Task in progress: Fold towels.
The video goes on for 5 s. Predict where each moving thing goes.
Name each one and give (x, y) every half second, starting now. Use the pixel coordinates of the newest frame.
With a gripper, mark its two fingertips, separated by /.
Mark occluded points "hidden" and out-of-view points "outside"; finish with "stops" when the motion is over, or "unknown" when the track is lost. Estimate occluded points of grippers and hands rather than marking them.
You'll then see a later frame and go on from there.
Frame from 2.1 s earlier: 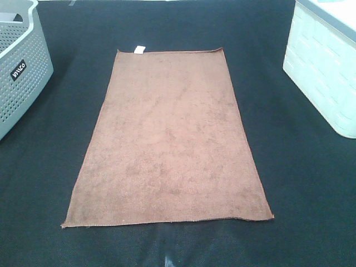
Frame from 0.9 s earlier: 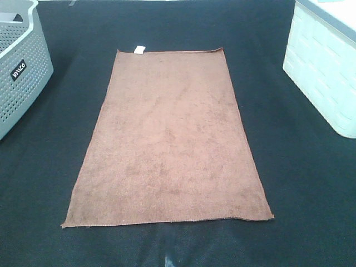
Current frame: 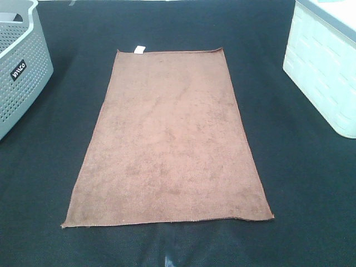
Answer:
left gripper: outside outside outside outside outside outside outside (56, 165)/(28, 185) (79, 183)/(51, 201) (95, 186)/(68, 203) (110, 183)/(84, 198)
right gripper: outside outside outside outside outside outside outside (300, 182)/(335, 197) (265, 180)/(301, 195) (247, 183)/(278, 197) (233, 186)/(259, 197)

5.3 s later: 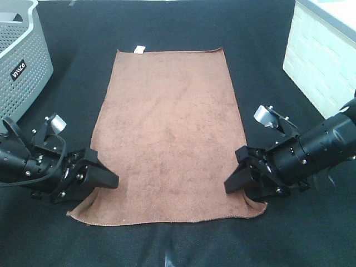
brown towel: (169, 143) (168, 144) (166, 145) (165, 160) (166, 153) (167, 129) (167, 110) (167, 98) (168, 92) (168, 96) (167, 98)
left gripper: (118, 182)/(93, 196) (104, 188)/(89, 198) (90, 194)/(86, 199) (76, 212)/(73, 217) (75, 194)/(72, 199) (92, 137)/(90, 141) (106, 85)/(103, 88) (113, 59)/(110, 61) (119, 54)/(115, 57) (127, 59)/(117, 63) (124, 66)/(105, 72)
right gripper: (226, 187)/(249, 196) (233, 187)/(246, 194) (239, 186)/(244, 192) (250, 211)/(254, 217) (251, 197)/(255, 202) (243, 134)/(247, 138) (230, 81)/(233, 85) (221, 60)/(224, 63) (219, 58)/(226, 61) (213, 59)/(233, 62) (212, 61)/(239, 65)

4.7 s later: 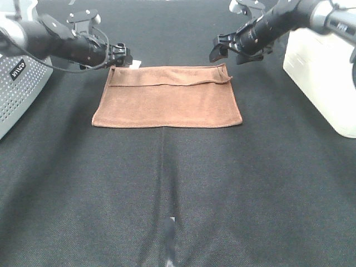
brown towel: (167, 98) (167, 98) (167, 98) (167, 98) (167, 98) (167, 98) (170, 98) (170, 101) (166, 118) (163, 132) (163, 119)
left gripper: (131, 61)/(118, 65) (119, 71)/(94, 78) (119, 75)/(93, 89) (110, 92)/(82, 106) (108, 95)/(79, 109) (118, 101)/(91, 115) (120, 109)/(106, 116) (116, 118)/(111, 120) (101, 138)/(97, 140) (91, 148)/(87, 151) (95, 116)/(89, 119)
right gripper: (211, 60)/(237, 62) (213, 62)/(241, 67) (217, 62)/(247, 71) (227, 81)/(257, 92) (229, 91)/(256, 102) (225, 102)/(250, 114) (227, 111)/(240, 117) (231, 116)/(235, 117) (239, 129)/(243, 131) (245, 143)/(249, 144) (240, 112)/(245, 114)

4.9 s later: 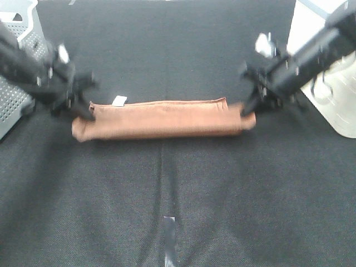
brown towel: (163, 120) (161, 117) (159, 115) (159, 115) (159, 115) (156, 114) (137, 109) (143, 102) (169, 107) (172, 110) (172, 110)
left gripper: (94, 117)/(90, 120) (102, 109)/(88, 115) (111, 100)/(86, 111) (111, 101)/(81, 113) (110, 108)/(89, 116) (103, 107)/(97, 109) (82, 88)/(77, 90) (108, 60)/(102, 61) (173, 77)/(167, 80) (189, 57)/(166, 71) (165, 35)/(140, 50)
right gripper: (241, 113)/(246, 114) (233, 109)/(243, 113) (225, 105)/(240, 111) (223, 96)/(253, 108) (223, 94)/(256, 106) (224, 94)/(256, 106) (224, 94)/(256, 106) (223, 95)/(255, 107) (221, 95)/(254, 108) (219, 90)/(250, 104) (192, 75)/(220, 96)

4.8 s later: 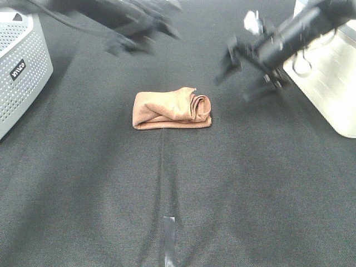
left gripper: (178, 38)/(152, 52) (145, 31)/(122, 47) (138, 32)/(116, 47) (138, 32)/(116, 48) (134, 36)/(109, 47) (130, 38)/(104, 46) outside outside outside outside outside
right gripper: (216, 82)/(245, 98) (155, 64)/(182, 92) (155, 78)/(181, 103) (172, 87)/(198, 105) (188, 89)/(218, 101) (217, 98)/(246, 108) (259, 119)/(282, 130) (301, 139)/(317, 151) outside outside outside

